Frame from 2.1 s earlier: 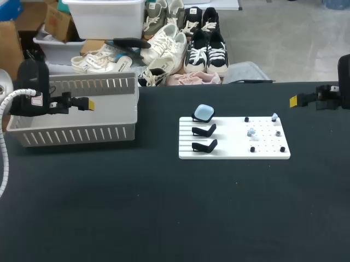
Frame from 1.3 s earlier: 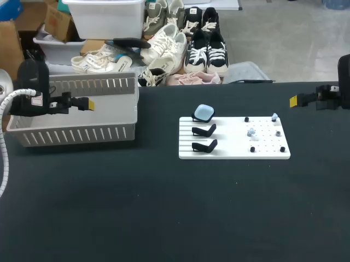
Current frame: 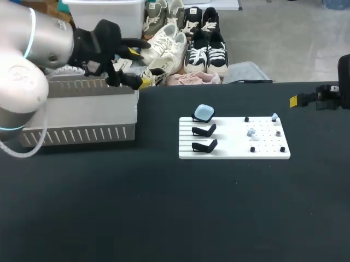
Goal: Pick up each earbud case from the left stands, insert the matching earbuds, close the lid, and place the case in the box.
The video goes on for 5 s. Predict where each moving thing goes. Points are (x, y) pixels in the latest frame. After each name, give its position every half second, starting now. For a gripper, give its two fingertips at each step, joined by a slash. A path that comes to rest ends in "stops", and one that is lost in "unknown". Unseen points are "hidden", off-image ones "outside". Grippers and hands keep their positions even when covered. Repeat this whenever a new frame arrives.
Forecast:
robot's left gripper: (137, 58)/(147, 82) (144, 57)/(149, 82) (150, 62)/(155, 88) (168, 76)/(172, 99) (185, 85)/(189, 108) (191, 94)/(195, 116) (195, 98)/(200, 119) (197, 103)/(201, 123) (197, 104)/(202, 123) (198, 105)/(202, 122) (200, 106)/(203, 120)

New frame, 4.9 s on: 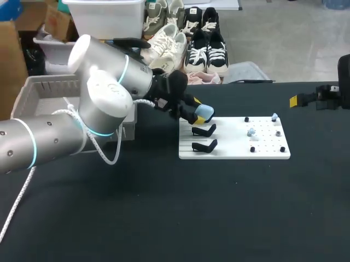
light blue earbud case: (204, 112) (204, 112) (204, 112) (204, 112) (204, 112) (203, 108) (205, 96) (214, 85) (224, 82) (232, 82) (235, 84)
robot's left gripper: (200, 106)/(203, 121) (201, 108)/(203, 120) (201, 109)/(203, 119) (201, 110)/(203, 118) (202, 111)/(203, 118) (201, 111)/(202, 116) (199, 95)/(200, 101) (214, 80)/(215, 86) (226, 75)/(227, 82) (229, 82)/(230, 89) (231, 85)/(231, 92)
robot's right gripper: (292, 103)/(317, 105) (292, 103)/(317, 105) (292, 103)/(317, 105) (292, 103)/(317, 105) (292, 103)/(317, 105) (292, 103)/(317, 105) (292, 101)/(316, 101) (263, 92)/(286, 87) (244, 92)/(264, 86) (241, 87)/(260, 82) (242, 80)/(260, 74)

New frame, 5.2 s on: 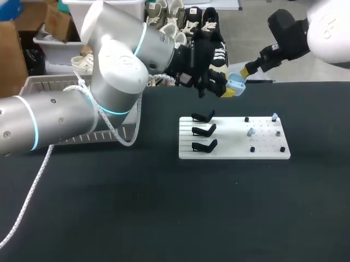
light blue earbud case: (236, 85) (230, 85) (231, 92) (232, 100) (230, 106) (228, 110) stops
robot's left gripper: (232, 86)/(233, 93) (228, 86)/(229, 93) (229, 92)/(230, 99) (231, 102)/(233, 109) (227, 109)/(228, 116) stops
robot's right gripper: (243, 75)/(262, 69) (260, 74)/(282, 66) (273, 86)/(295, 80) (275, 92)/(298, 86) (271, 92)/(294, 86) (272, 90)/(294, 84) (273, 90)/(295, 84) (278, 97)/(301, 88) (272, 110)/(295, 98) (268, 120)/(291, 106) (273, 117)/(286, 109)

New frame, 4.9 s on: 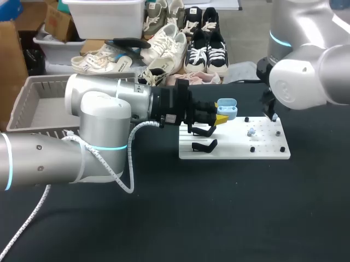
robot's right gripper: (271, 118)/(286, 108) (273, 120)/(284, 112) (273, 120)/(283, 114) (272, 120)/(283, 115) (275, 120)/(283, 116) (274, 119)/(281, 116) (274, 120)/(280, 117) (274, 120)/(280, 117) (275, 120)/(279, 118) (275, 115)/(279, 113) (276, 113)/(280, 111)

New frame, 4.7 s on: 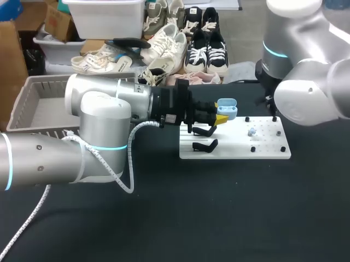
light blue earbud: hidden hidden hidden hidden (270, 96) (244, 92) (231, 98) (231, 104) stops
robot's right gripper: (274, 113)/(279, 111) (277, 113)/(281, 111) (280, 111)/(285, 109) (296, 108)/(302, 108) (268, 98)/(274, 99) (243, 94)/(248, 95) (230, 99)/(235, 101) (230, 105)/(236, 106) stops

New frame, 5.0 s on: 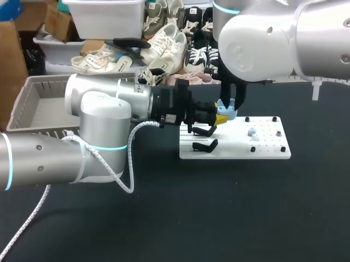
robot's right gripper: (230, 107)/(236, 108) (230, 109)/(235, 111) (230, 110)/(235, 111) (229, 110)/(235, 111) (229, 110)/(235, 111) (229, 110)/(235, 111) (230, 110)/(235, 111) (229, 110)/(235, 111) (227, 109)/(236, 111) (233, 101)/(245, 104) (248, 110)/(264, 114)

